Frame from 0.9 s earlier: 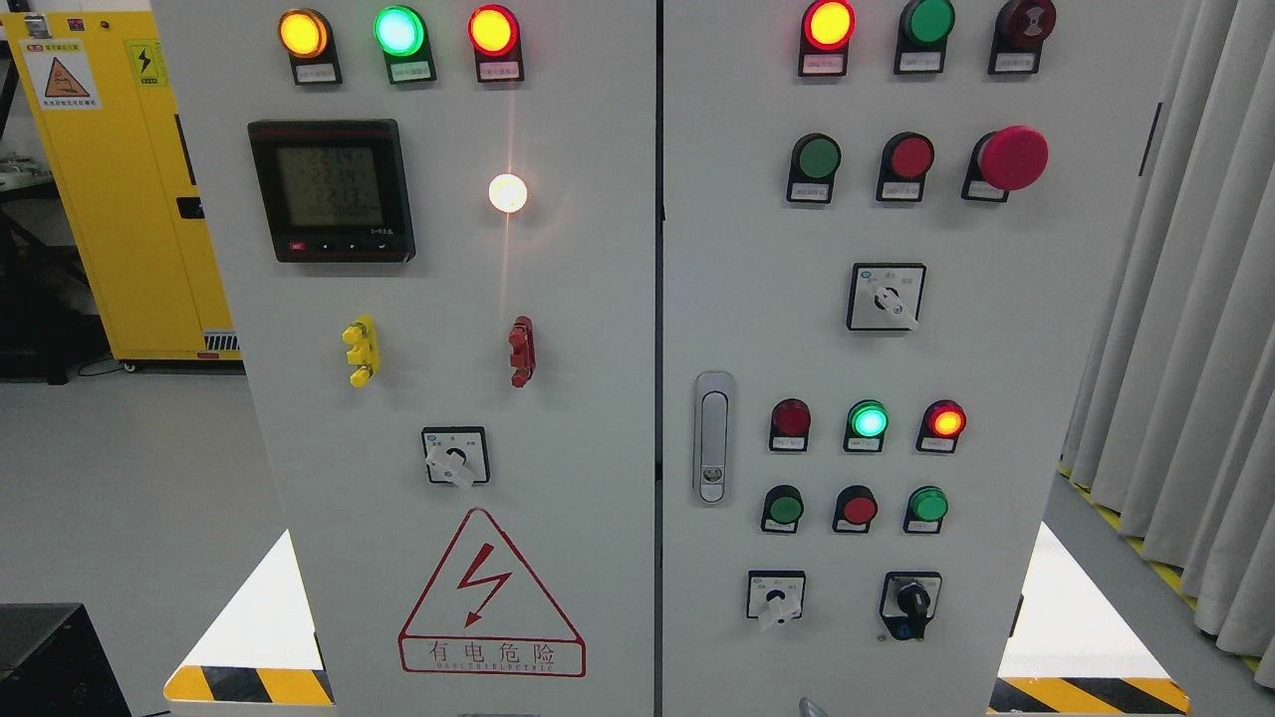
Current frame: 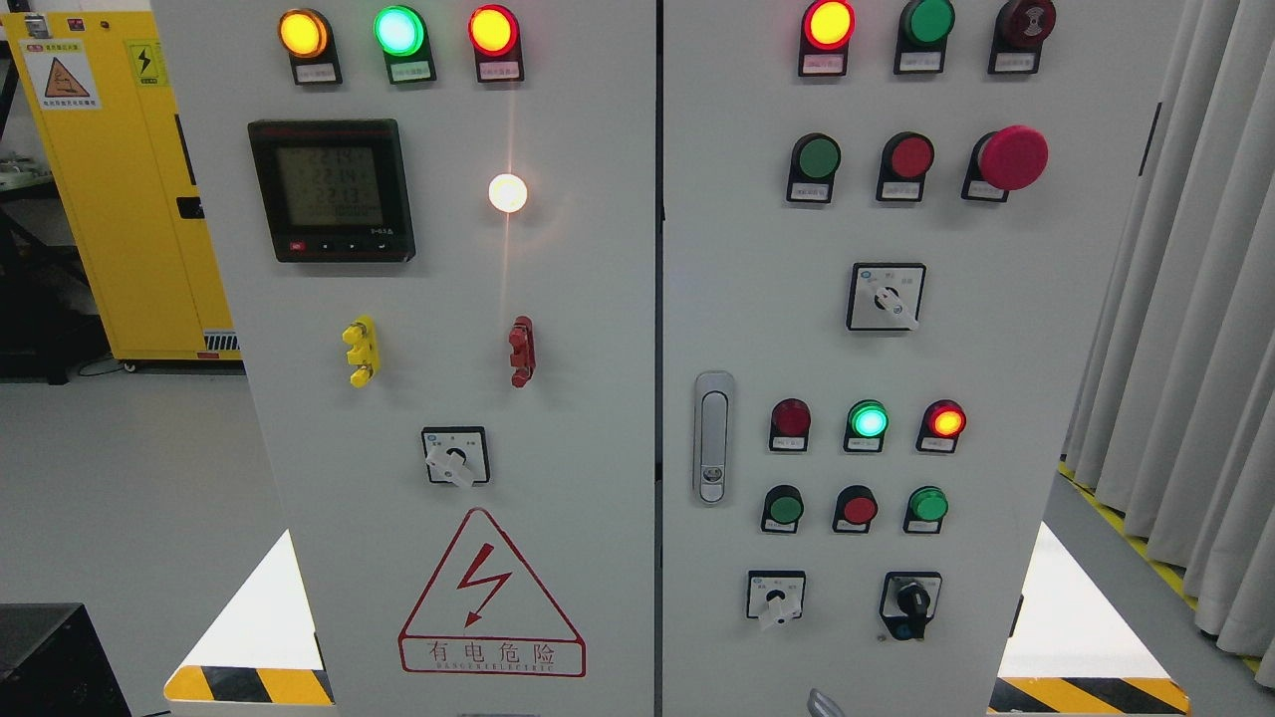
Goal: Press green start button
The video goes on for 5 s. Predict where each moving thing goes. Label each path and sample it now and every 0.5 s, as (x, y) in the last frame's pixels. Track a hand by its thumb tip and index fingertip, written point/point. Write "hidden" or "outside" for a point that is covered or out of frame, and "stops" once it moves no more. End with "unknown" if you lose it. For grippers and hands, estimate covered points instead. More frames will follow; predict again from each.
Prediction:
robot hand: (801, 715)/(813, 693) (792, 686)/(805, 634) (782, 654)/(797, 575) (776, 628)/(792, 527) (779, 619)/(795, 521) (780, 610)/(796, 516) (774, 605)/(787, 513) (767, 603)/(777, 512) (765, 604)/(777, 512) (769, 607)/(782, 512) (774, 609)/(788, 512)

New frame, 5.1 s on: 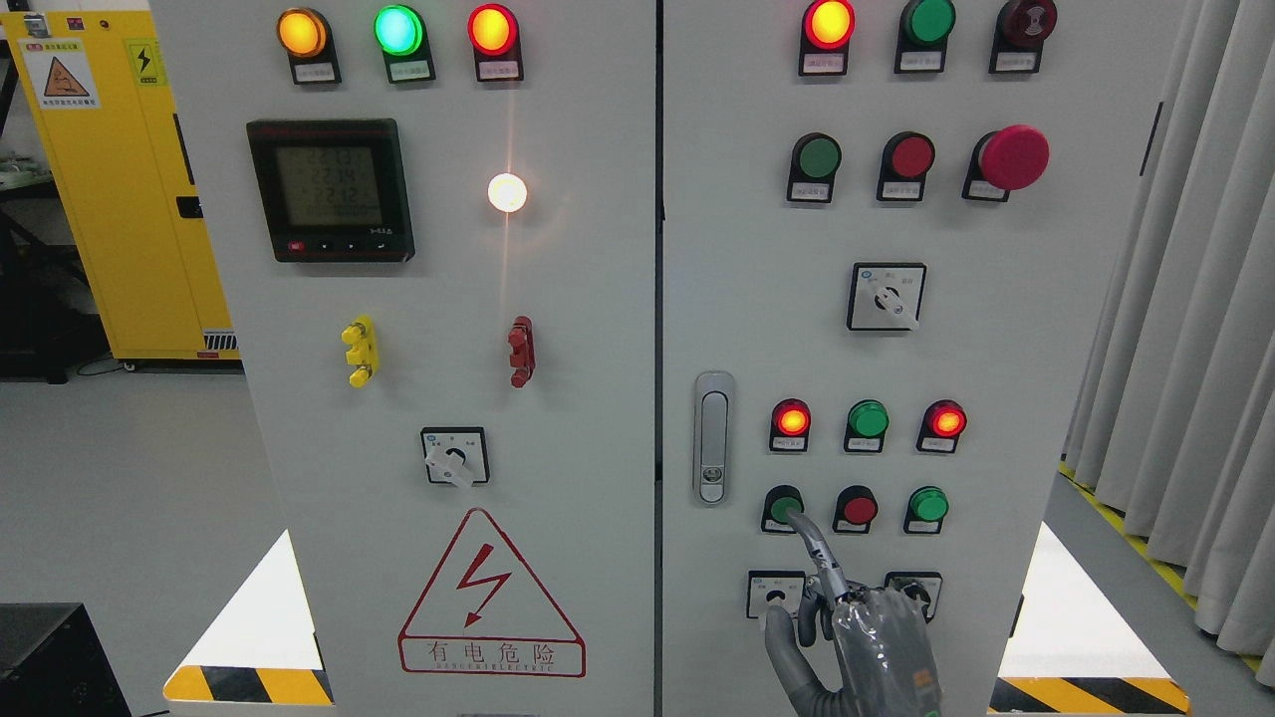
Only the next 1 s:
robot hand: (775, 609)/(789, 512) (803, 639)/(823, 542) (819, 663)/(845, 562)

